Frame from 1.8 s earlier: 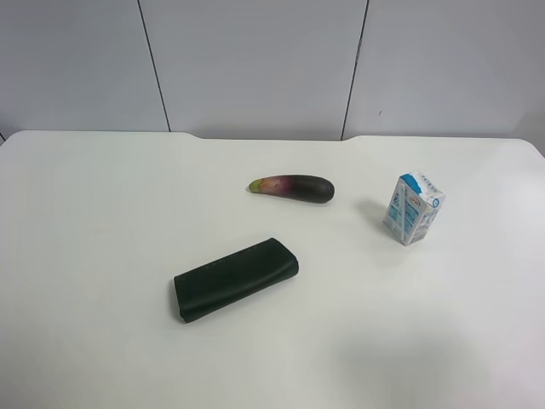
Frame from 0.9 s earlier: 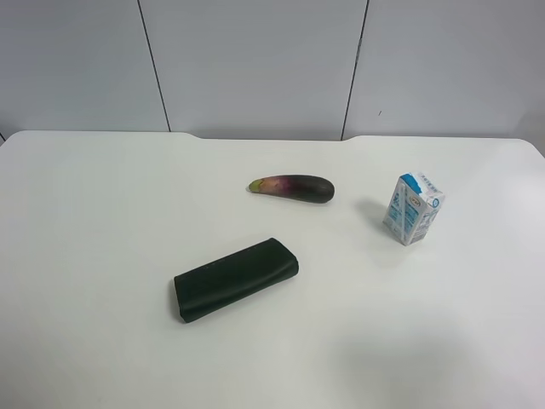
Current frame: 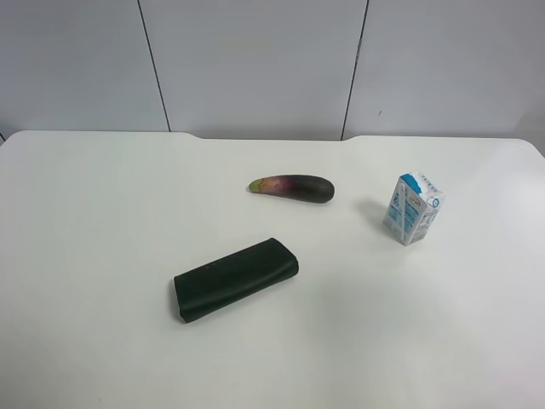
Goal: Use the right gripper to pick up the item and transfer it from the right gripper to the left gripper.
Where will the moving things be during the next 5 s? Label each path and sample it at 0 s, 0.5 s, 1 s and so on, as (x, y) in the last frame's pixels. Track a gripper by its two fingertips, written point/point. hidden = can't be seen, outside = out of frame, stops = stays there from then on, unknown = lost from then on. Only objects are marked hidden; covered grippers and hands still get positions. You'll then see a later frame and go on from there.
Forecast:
blue and white milk carton: (414, 209) (414, 209) (414, 209) (414, 209) (414, 209) (413, 206) (393, 198) (358, 186) (318, 186) (263, 211) (223, 232)
right gripper: outside (453, 169)/(535, 156) (421, 187)/(485, 167) (398, 202)/(451, 180) (397, 206)/(430, 191) (404, 200)/(422, 192) (385, 191)/(404, 182) (351, 179)/(372, 170) (312, 180)/(334, 170) (259, 210)/(280, 194) (226, 232)/(243, 209)

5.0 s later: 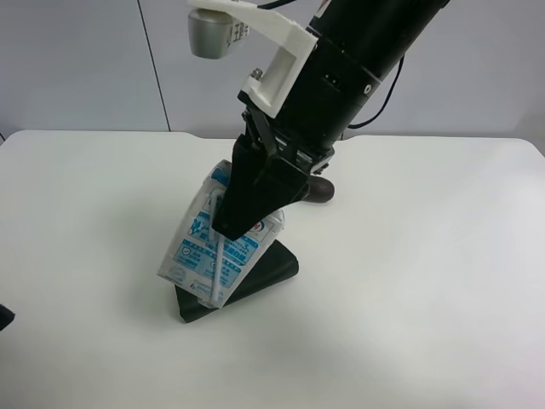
blue and white milk carton: (221, 233) (203, 238) (183, 237) (172, 235) (172, 239) (172, 244) (173, 246) (175, 244) (177, 240) (177, 240) (181, 234)
left gripper: (12, 317)/(0, 407) (81, 278)/(72, 402) (124, 253)/(124, 370) (152, 240)/(161, 348) (163, 246)/(177, 321) (174, 253)/(192, 294) (173, 255)/(190, 297) (174, 253)/(190, 294) (175, 251)/(192, 290) (175, 251)/(192, 290) (179, 243)/(197, 282)
right gripper: (223, 233)/(240, 210) (209, 239)/(225, 213) (191, 236)/(207, 211) (176, 233)/(194, 208) (178, 237)/(195, 211) (179, 241)/(196, 214) (171, 249)/(187, 195) (233, 213)/(253, 135) (402, 249)/(409, 135) outside outside

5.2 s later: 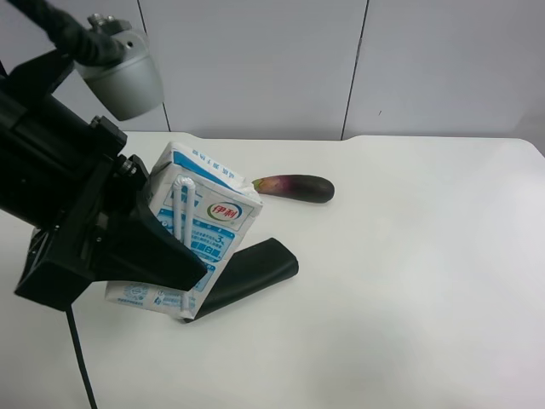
blue and white milk carton: (183, 231) (183, 229) (184, 214) (152, 197) (90, 190) (85, 203) (80, 217) (77, 228) stops
left gripper: (181, 240)/(199, 279) (181, 239)/(199, 277) (182, 222)/(201, 258) (150, 197)/(174, 227) (75, 186)/(115, 208) (63, 200)/(112, 214) (51, 214)/(110, 219) (34, 214)/(97, 212) (0, 164)/(55, 164) outside outside

